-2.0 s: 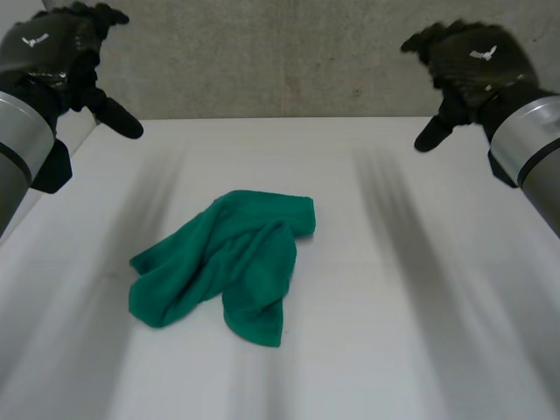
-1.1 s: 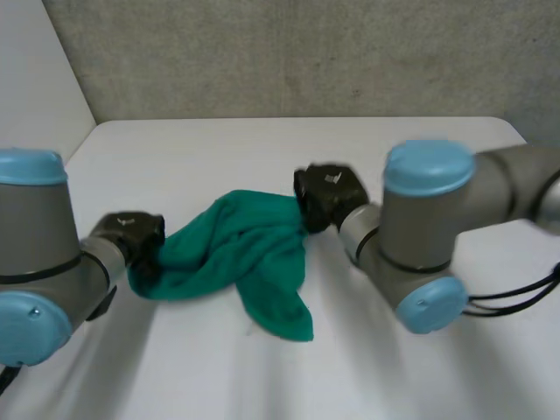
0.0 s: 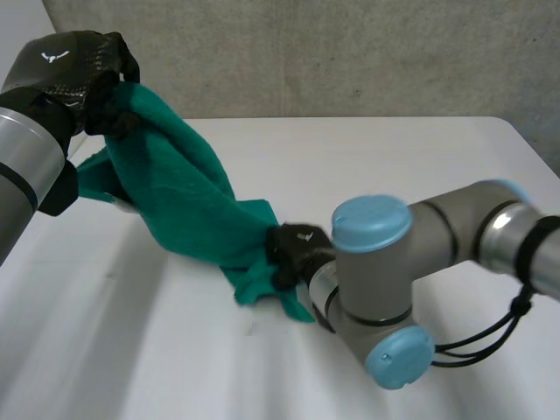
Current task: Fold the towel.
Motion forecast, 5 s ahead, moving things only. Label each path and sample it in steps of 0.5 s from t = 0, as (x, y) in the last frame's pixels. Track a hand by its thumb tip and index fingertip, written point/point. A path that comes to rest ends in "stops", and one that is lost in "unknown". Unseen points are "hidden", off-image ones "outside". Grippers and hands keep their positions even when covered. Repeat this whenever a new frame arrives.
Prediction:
green towel: (189, 206) (278, 247) (294, 248) (293, 246) (304, 243) (317, 124) (313, 88) (298, 159) (287, 208) (294, 160) (293, 104)
left hand: (137, 123)/(136, 82) (169, 208)/(171, 168) (195, 212)/(195, 143) (176, 247)/(163, 181) (181, 250)/(174, 211) outside outside outside (114, 172)/(116, 158) (93, 119)/(97, 105) (93, 27)/(95, 17)
right hand: (277, 283)/(271, 256) (378, 226)/(365, 210) (400, 198)/(383, 145) (371, 278)/(357, 236) (415, 248)/(398, 219) outside outside outside (462, 252)/(457, 232) (529, 166)/(517, 147) outside

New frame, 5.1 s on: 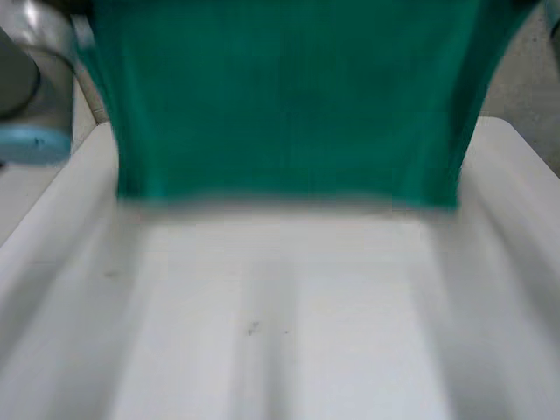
green towel: (293, 93) (285, 94) (296, 242) (300, 230) (302, 233) (308, 234) (328, 239) (302, 246) (295, 250) (288, 251) (284, 255)
left hand: (93, 9)/(95, 0) (117, 129)/(119, 108) (117, 303)/(137, 264) (150, 225)/(161, 196) (165, 207)/(180, 146) (154, 212)/(167, 138) (155, 220)/(169, 145) (151, 223)/(165, 144) (153, 226)/(168, 146) (158, 227)/(172, 147) (199, 255)/(203, 179)
right hand: outside (464, 131)/(456, 112) (490, 301)/(447, 265) (450, 226)/(425, 199) (426, 206)/(409, 167) (450, 246)/(431, 194) (475, 242)/(463, 219) (267, 272)/(240, 251) (259, 242)/(239, 218) (290, 231)/(266, 206) (312, 251)/(288, 209)

